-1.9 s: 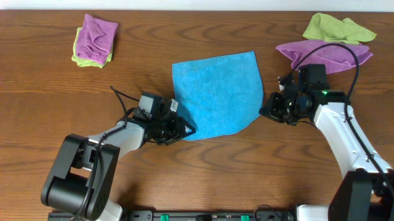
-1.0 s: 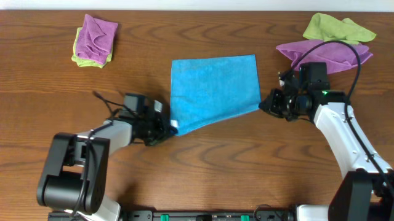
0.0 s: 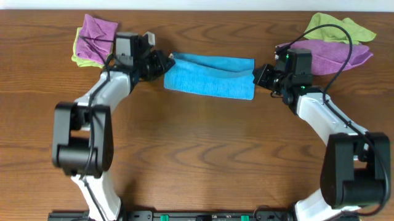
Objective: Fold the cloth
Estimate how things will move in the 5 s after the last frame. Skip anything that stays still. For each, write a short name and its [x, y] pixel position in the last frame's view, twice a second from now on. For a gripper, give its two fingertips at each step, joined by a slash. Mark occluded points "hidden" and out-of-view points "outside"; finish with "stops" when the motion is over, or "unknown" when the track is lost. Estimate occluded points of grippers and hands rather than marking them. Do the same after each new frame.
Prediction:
robot's left gripper: [174, 60]/[174, 60] [179, 48]/[180, 47] [170, 65]/[171, 64] [164, 71]/[174, 62] [160, 41]/[160, 41] [174, 66]/[174, 66] [175, 76]/[176, 76] [173, 86]/[174, 86] stops
robot's right gripper: [254, 71]/[254, 71] [252, 55]/[252, 55] [248, 72]/[248, 72] [244, 69]/[253, 76] [256, 46]/[256, 46] [245, 65]/[245, 65] [246, 69]/[246, 69] [252, 72]/[252, 72] [260, 62]/[276, 71] [248, 63]/[261, 72] [235, 71]/[240, 75]

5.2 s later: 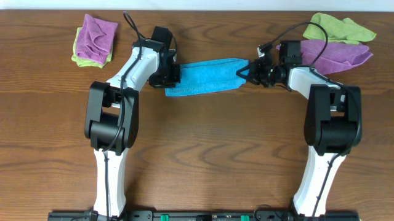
blue cloth: [207, 77] [235, 83] [243, 85] [239, 85] [239, 85] [239, 85] [239, 85] [235, 86] [222, 90] [209, 93] [209, 93]
robot's left gripper: [174, 86]/[174, 86] [150, 58]/[151, 58] [139, 64]/[140, 64] [138, 68]/[140, 67] [132, 66]/[154, 63] [177, 78]/[197, 72] [205, 89]/[223, 85] [207, 87]/[225, 82] [204, 94]/[223, 88] [187, 98]/[204, 88] [180, 94]/[198, 85]
robot's right gripper: [238, 73]/[238, 73] [262, 79]/[262, 79] [253, 78]/[253, 78] [232, 85]/[238, 84] [225, 75]/[232, 74] [268, 75]/[268, 75] [267, 88]/[267, 88] [265, 79]/[265, 79] [242, 80]/[242, 80] stops

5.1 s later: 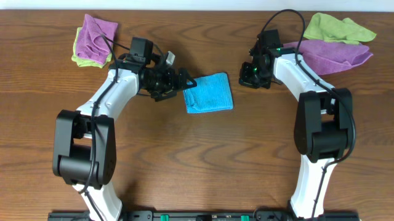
blue cloth: [209, 93] [209, 93] [209, 93] [211, 95] [209, 96] [141, 25] [99, 15] [88, 16] [90, 24] [91, 32] [90, 37]
robot's left gripper: [177, 93]/[196, 85] [177, 95]/[196, 88] [182, 104]/[199, 96] [189, 106]/[205, 97] [193, 104]/[194, 104] [131, 10]/[132, 10] [80, 5]/[80, 5] [82, 4]/[82, 3] [90, 17]/[90, 17] [88, 31]/[92, 28] [83, 53]/[98, 36]
robot's right gripper: [242, 83]/[242, 83] [242, 84]/[242, 84] [242, 83]/[242, 83] [225, 85]/[225, 85] [223, 89]/[223, 89] [239, 76]/[239, 76] [240, 74]/[240, 74] [235, 76]/[235, 76] [234, 76]/[234, 76] [231, 77]/[231, 77] [229, 78]/[229, 78]

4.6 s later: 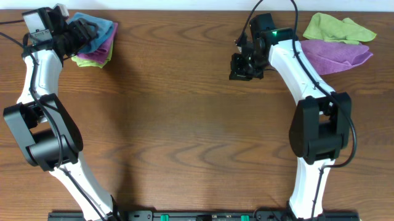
robot's left gripper: [84, 36]/[97, 26] [83, 57]/[97, 39] [81, 72]/[94, 52] [61, 83]/[83, 63] [87, 103]/[125, 103] [93, 143]/[131, 146] [93, 146]/[131, 148] [85, 138]/[124, 144] [98, 141]/[131, 143] [102, 144]/[132, 143] [102, 144]/[132, 142]
robot's right gripper: [230, 78]/[230, 78] [229, 78]/[229, 78] [228, 77]/[228, 77] [236, 80]/[245, 81] [273, 102]/[309, 95] [293, 161]/[335, 146] [291, 179]/[332, 165] stops

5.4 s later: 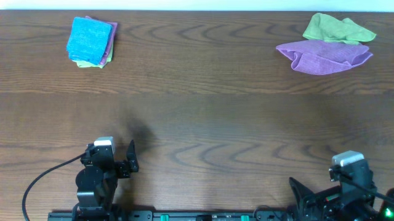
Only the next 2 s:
robot's right gripper: [291, 179]/[331, 165] [292, 157]/[335, 145] [267, 148]/[301, 136] [260, 153]/[290, 142] [260, 153]/[290, 142]

